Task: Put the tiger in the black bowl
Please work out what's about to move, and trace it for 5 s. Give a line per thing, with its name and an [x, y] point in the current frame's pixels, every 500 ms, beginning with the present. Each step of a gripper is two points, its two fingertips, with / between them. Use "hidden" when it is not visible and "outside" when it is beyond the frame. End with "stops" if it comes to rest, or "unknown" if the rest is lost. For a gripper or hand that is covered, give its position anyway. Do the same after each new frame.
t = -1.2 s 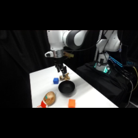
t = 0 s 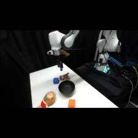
plush tiger toy: [65, 77] [65, 77] [65, 77] [65, 77] [62, 75] [62, 71] [66, 75] [69, 81] [70, 85] [70, 88] [70, 88]
gripper: [59, 67]/[62, 70] [62, 70]/[65, 73] [65, 74]/[67, 78] [65, 76]/[66, 78] [63, 74]/[63, 75] [63, 71]/[63, 71] [67, 74]/[67, 75] [70, 79]/[71, 80] [70, 84]/[72, 85] [66, 82]/[70, 86] [62, 76]/[67, 81]

